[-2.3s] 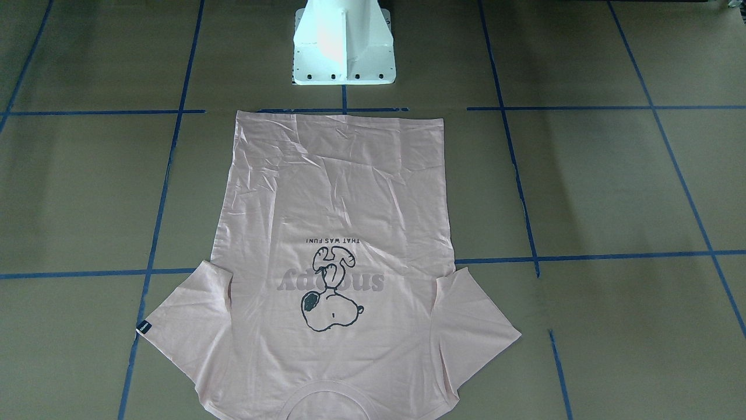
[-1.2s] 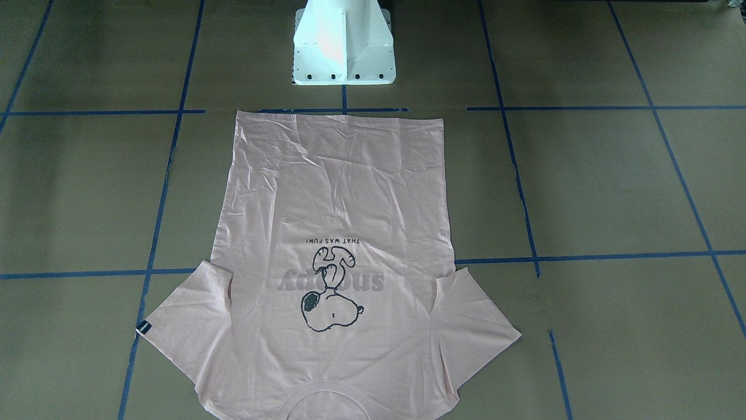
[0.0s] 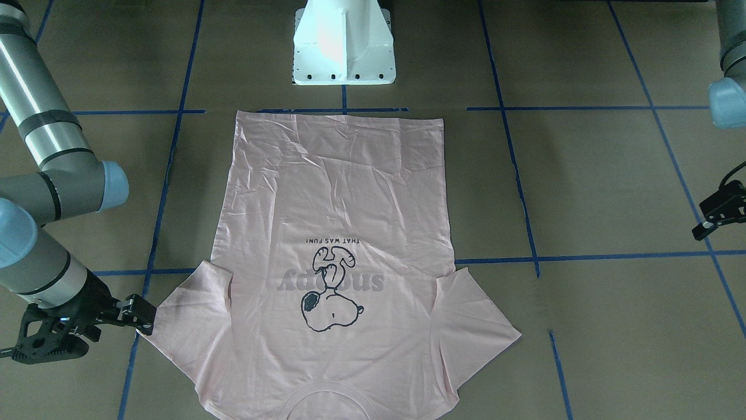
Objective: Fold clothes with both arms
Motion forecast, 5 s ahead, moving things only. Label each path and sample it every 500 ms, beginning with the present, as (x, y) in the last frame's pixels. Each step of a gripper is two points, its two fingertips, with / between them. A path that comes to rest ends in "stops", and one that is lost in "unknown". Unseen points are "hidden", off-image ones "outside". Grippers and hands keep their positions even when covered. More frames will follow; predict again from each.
robot's left gripper: outside/(698, 237) outside/(697, 243) outside/(696, 243) outside/(696, 243) outside/(696, 243) outside/(696, 243) (745, 257)/(695, 243) (739, 258)/(689, 244) (633, 275)/(587, 271) (560, 311)/(516, 310) (530, 332)/(491, 334)
robot's right gripper: (150, 330)/(101, 337) (166, 324)/(119, 331) (166, 322)/(122, 328) (155, 328)/(147, 329) (182, 332)/(181, 332) (249, 333)/(248, 333) (265, 340)/(262, 341) (282, 341)/(267, 344) (299, 324)/(253, 329) (274, 293)/(225, 293) (257, 290)/(208, 289)

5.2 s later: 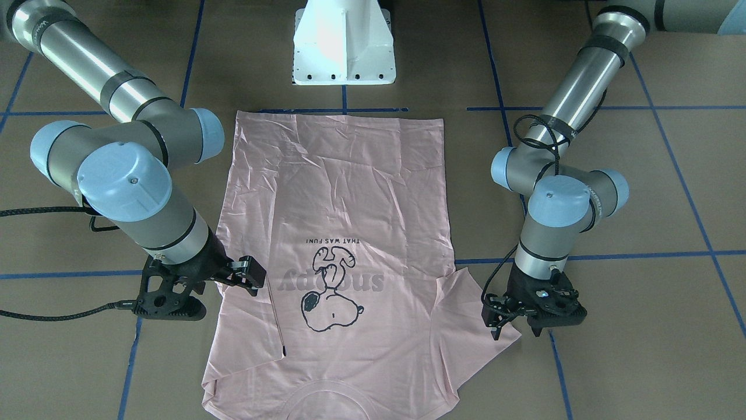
robot's left gripper: (533, 335)/(495, 337) (536, 336)/(499, 339) (528, 336)/(500, 338) (509, 339)/(507, 339) (458, 333)/(458, 333) (402, 331)/(402, 332) (382, 322)/(381, 323) (386, 316)/(359, 321) (402, 262)/(359, 266) (458, 206)/(417, 204) (465, 188)/(425, 186)
robot's right gripper: (254, 290)/(206, 289) (251, 291)/(202, 289) (250, 291)/(201, 289) (249, 291)/(201, 289) (246, 290)/(198, 288) (235, 282)/(187, 281) (231, 281)/(184, 280) (232, 277)/(185, 276) (232, 228)/(189, 226) (243, 152)/(205, 150) (255, 115)/(220, 112)

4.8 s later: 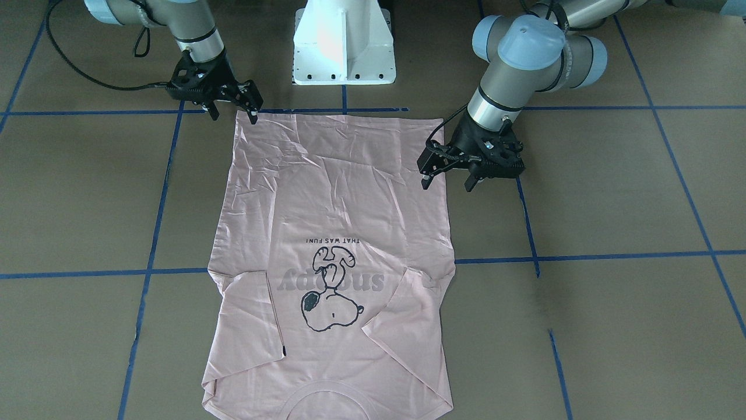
robot's left gripper: (465, 191)/(425, 188) (464, 187)/(424, 184) (460, 183)/(419, 179) (458, 180)/(417, 175) (458, 179)/(417, 175) (457, 179)/(417, 174) (458, 180)/(418, 175) (455, 180)/(415, 175) (444, 157)/(407, 159) (448, 125)/(415, 134) (453, 113)/(423, 125)
robot's right gripper: (254, 124)/(218, 120) (252, 115)/(218, 111) (252, 117)/(218, 112) (260, 115)/(227, 111) (258, 115)/(225, 110) (253, 116)/(226, 113) (248, 114)/(238, 113) (243, 115)/(242, 115) (240, 121)/(239, 121) (241, 120)/(240, 120) (245, 115)/(245, 115)

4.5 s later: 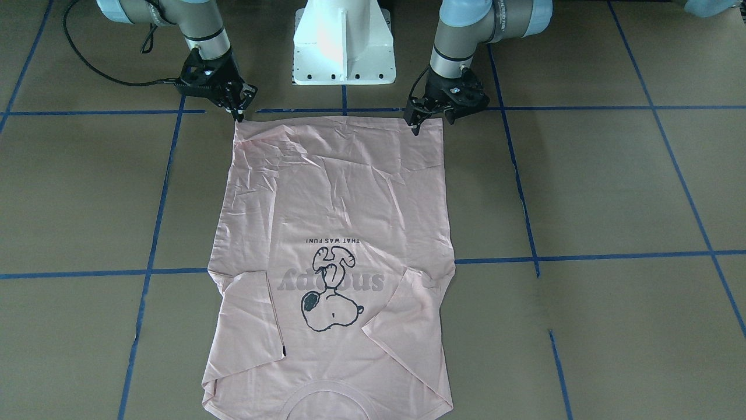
robot's left gripper: (449, 124)/(416, 134) (453, 112)/(423, 124) (452, 111)/(423, 123) (450, 113)/(425, 123) (443, 118)/(432, 122) (440, 119)/(433, 122) (457, 118)/(428, 130) (459, 120)/(430, 133) (451, 124)/(436, 131) (442, 126)/(441, 127) (435, 112)/(434, 113)

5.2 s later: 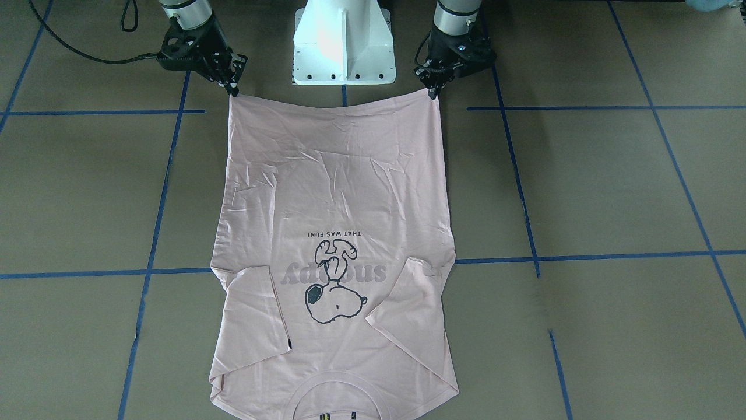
pink Snoopy T-shirt: (335, 261) (338, 247) (341, 232) (345, 217) (346, 230) (348, 242) (349, 252) stops
robot's left gripper: (433, 99)/(432, 100) (432, 46)/(431, 47) (436, 36)/(435, 36) (453, 93)/(452, 93) (466, 198)/(465, 199) (497, 265)/(496, 265) (489, 281)/(488, 282) (479, 282)/(478, 283) (485, 277)/(465, 283) (494, 269)/(455, 280) (492, 265)/(453, 276)
robot's right gripper: (236, 95)/(235, 95) (238, 50)/(237, 50) (230, 43)/(229, 43) (213, 117)/(212, 117) (220, 208)/(219, 208) (214, 280)/(213, 280) (215, 319)/(214, 319) (228, 314)/(227, 315) (236, 300)/(214, 306) (264, 257)/(221, 268) (274, 218)/(234, 219)

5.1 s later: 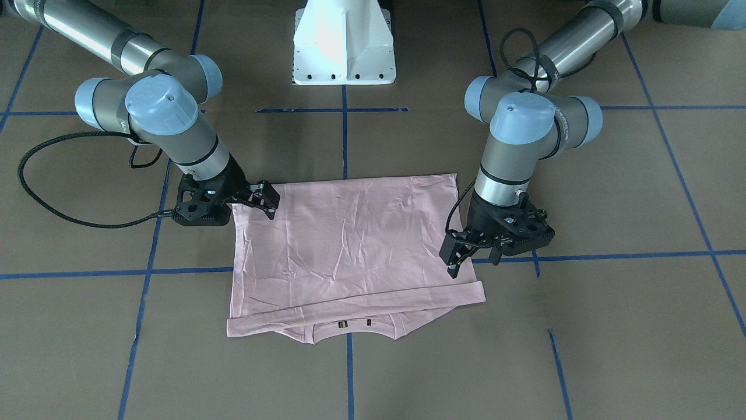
pink Snoopy T-shirt: (351, 254) (351, 254) (351, 254) (350, 253) (345, 248) (340, 244) (328, 229) (295, 185) (273, 156) stops
robot's left gripper: (491, 264)/(452, 275) (476, 254)/(439, 265) (474, 252)/(437, 263) (474, 251)/(437, 262) (474, 251)/(437, 262) (472, 250)/(435, 261) (471, 250)/(434, 261) (468, 246)/(431, 256) (454, 226)/(417, 233) (414, 152)/(380, 162) (398, 123)/(368, 136)
robot's right gripper: (272, 216)/(232, 216) (261, 200)/(222, 197) (266, 194)/(229, 191) (261, 196)/(226, 193) (248, 195)/(229, 193) (232, 191)/(232, 191) (232, 148)/(231, 148) (214, 88)/(213, 88) (210, 60)/(199, 58) (244, 71)/(206, 62) (262, 88)/(221, 82)

